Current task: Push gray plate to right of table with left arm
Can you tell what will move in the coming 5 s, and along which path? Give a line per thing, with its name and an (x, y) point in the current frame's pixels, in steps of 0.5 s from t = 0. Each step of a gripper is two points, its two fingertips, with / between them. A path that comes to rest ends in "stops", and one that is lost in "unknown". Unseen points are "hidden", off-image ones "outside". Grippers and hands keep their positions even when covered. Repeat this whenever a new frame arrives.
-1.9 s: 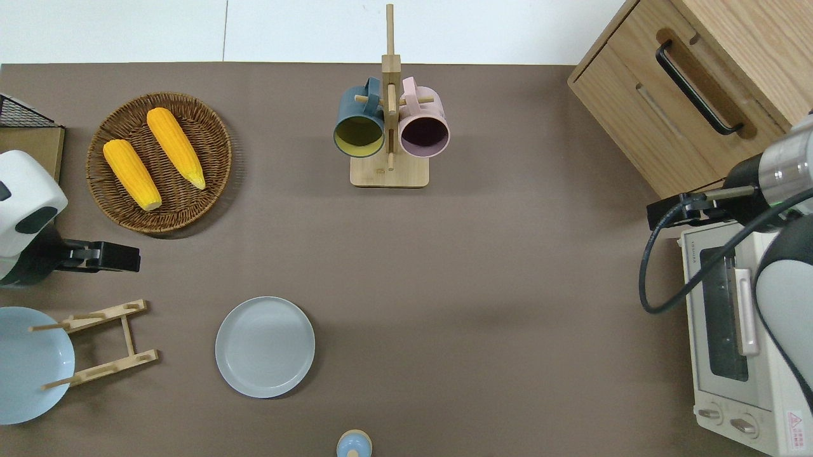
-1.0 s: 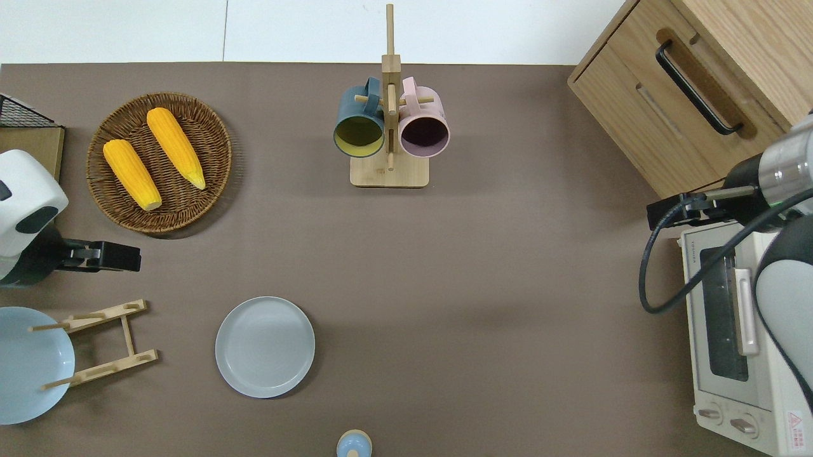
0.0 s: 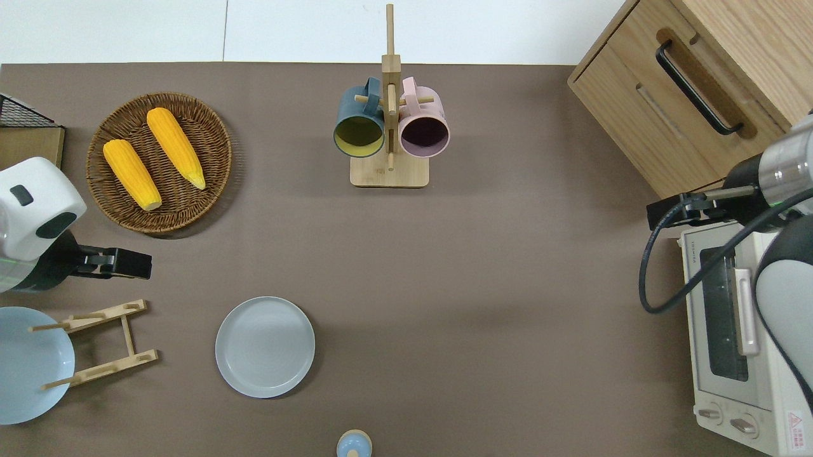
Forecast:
robot's left gripper: (145, 272)/(79, 270) (158, 291)/(95, 290) (172, 298)/(113, 298) (190, 306)/(135, 307) (199, 313)/(145, 316) (211, 319)/(160, 322) (218, 326)/(169, 329) (232, 331)/(186, 334) (239, 334)/(194, 336) (232, 335)/(207, 336) (222, 334)/(219, 334)

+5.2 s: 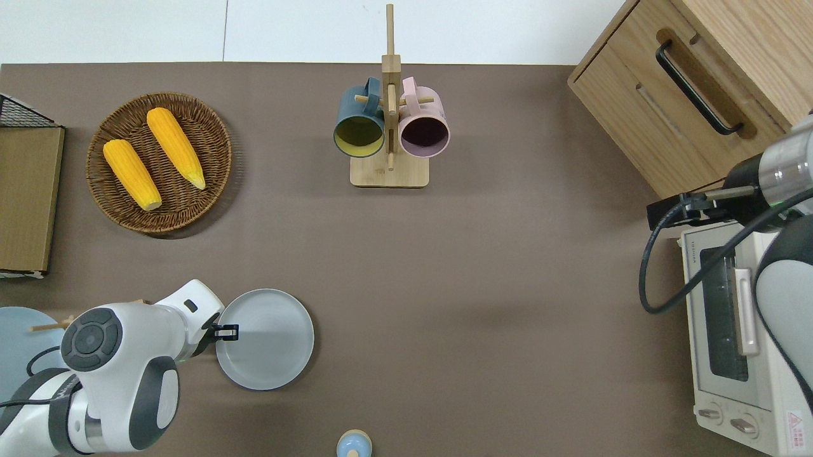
gray plate: (264, 339) (278, 328) (301, 320) (359, 319) (394, 321) (419, 322) (476, 326) (508, 327) (517, 325) stops
robot's left gripper: (222, 334)/(221, 334) (239, 330)/(239, 330) (270, 323)/(269, 324) (316, 327)/(315, 327) (351, 329)/(350, 329) (392, 335)/(391, 335) (432, 340)/(431, 340) (465, 342)/(464, 343) (477, 340)/(476, 340) (485, 336)/(466, 342) (498, 327)/(455, 343)

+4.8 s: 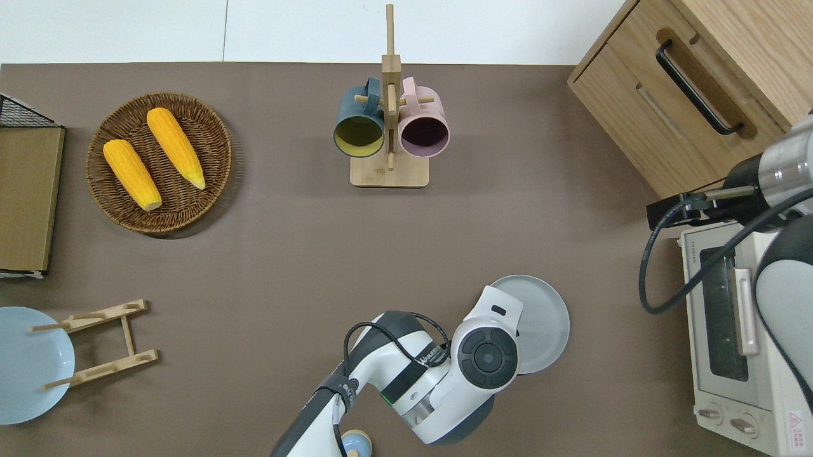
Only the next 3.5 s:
robot's left gripper: (497, 329)/(458, 342) (490, 326)/(447, 340) (444, 301)/(398, 312) (381, 284)/(331, 292) (316, 280)/(263, 284) (238, 278)/(182, 279) (164, 272)/(102, 275) (137, 257)/(70, 261)

